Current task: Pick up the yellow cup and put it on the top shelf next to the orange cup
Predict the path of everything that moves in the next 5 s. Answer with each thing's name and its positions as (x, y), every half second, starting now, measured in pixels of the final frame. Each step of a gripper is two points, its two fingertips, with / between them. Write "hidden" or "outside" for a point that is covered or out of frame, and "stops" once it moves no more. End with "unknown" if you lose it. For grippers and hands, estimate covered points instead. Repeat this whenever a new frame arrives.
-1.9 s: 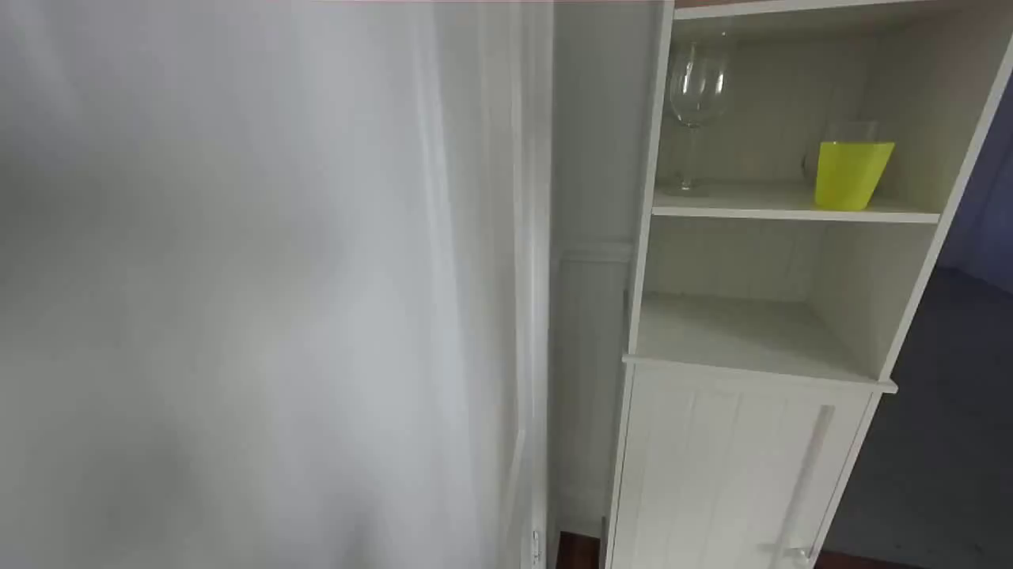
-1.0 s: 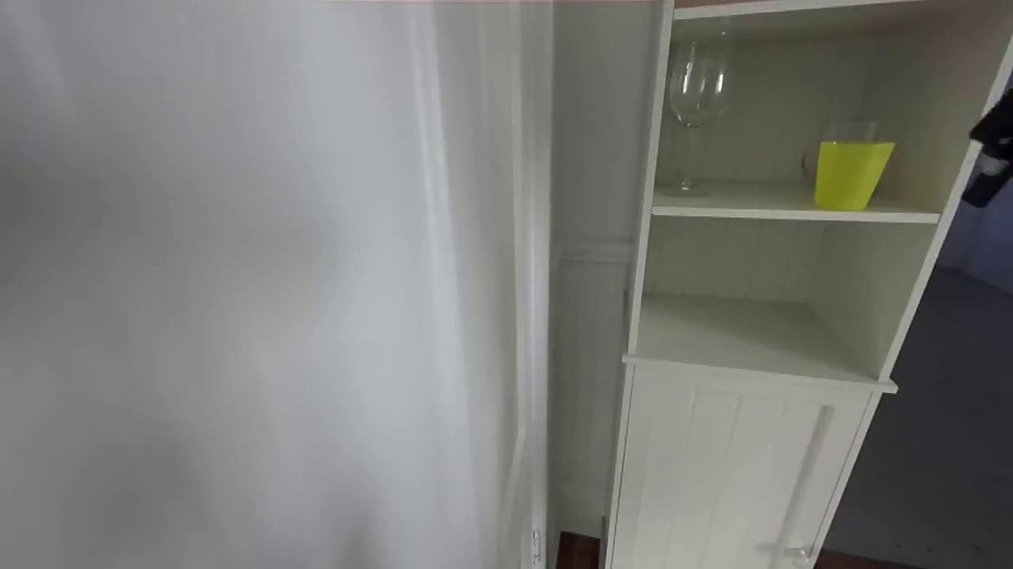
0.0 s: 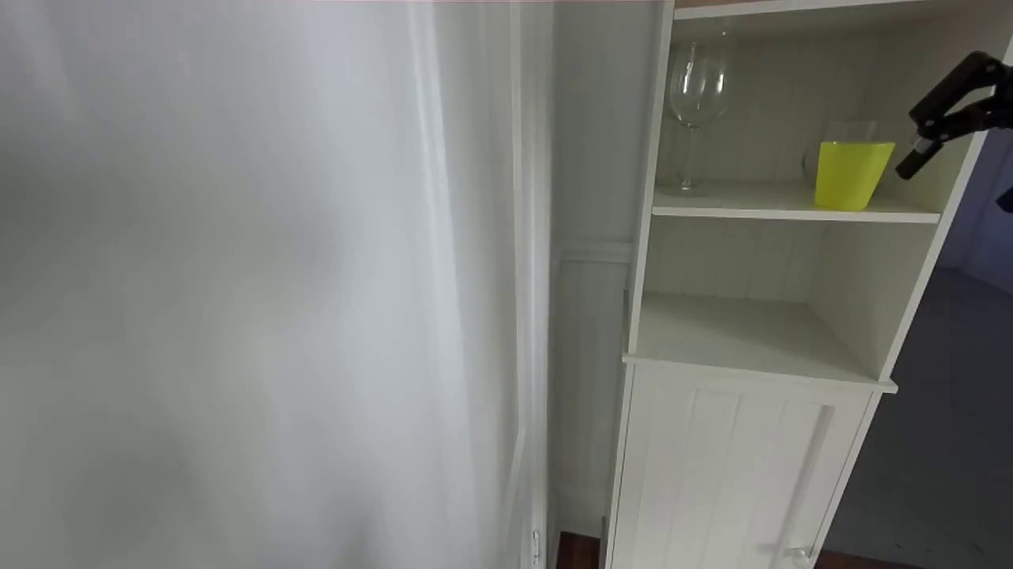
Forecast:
yellow cup: (852, 174) (852, 174) (852, 174) (852, 174) (852, 174) (852, 174) (852, 174) (852, 174) (851, 173) (856, 170) (873, 164)
gripper: (1000, 208)/(906, 178) outside/(928, 167) outside/(946, 136) outside/(933, 132) (1006, 187)/(917, 145) (958, 181)/(888, 132) (926, 188)/(868, 137) (904, 194)/(856, 142) (879, 197)/(849, 160) (878, 192)/(861, 171) (880, 180)/(878, 177)

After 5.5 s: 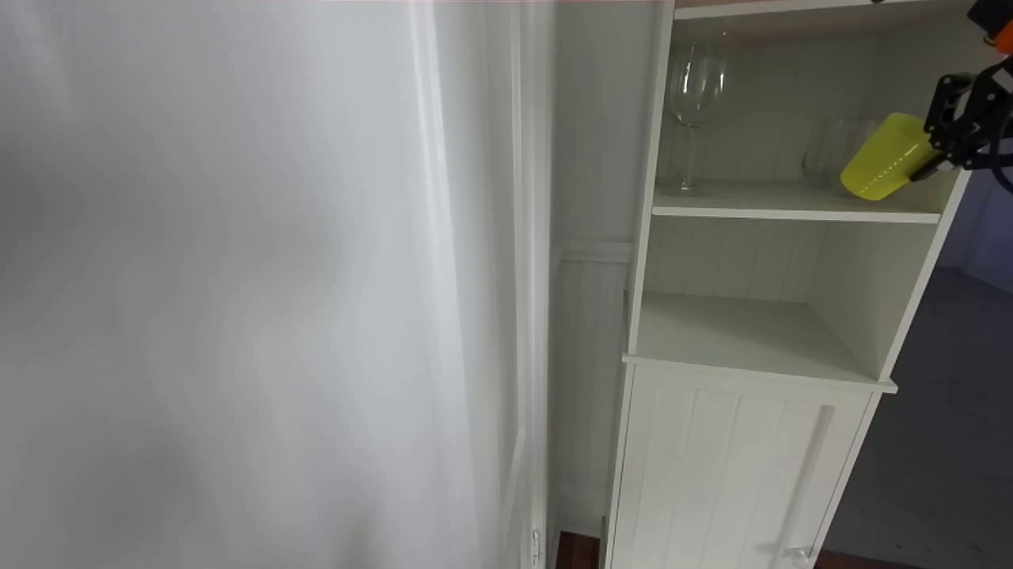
yellow cup: (890, 158) (910, 169) (937, 198) (978, 186) (1011, 132) (1005, 78) (983, 0) hidden hidden hidden hidden
gripper: (912, 179)/(910, 176) (939, 190)/(936, 188) (977, 214)/(972, 212) outside outside outside outside outside outside outside outside

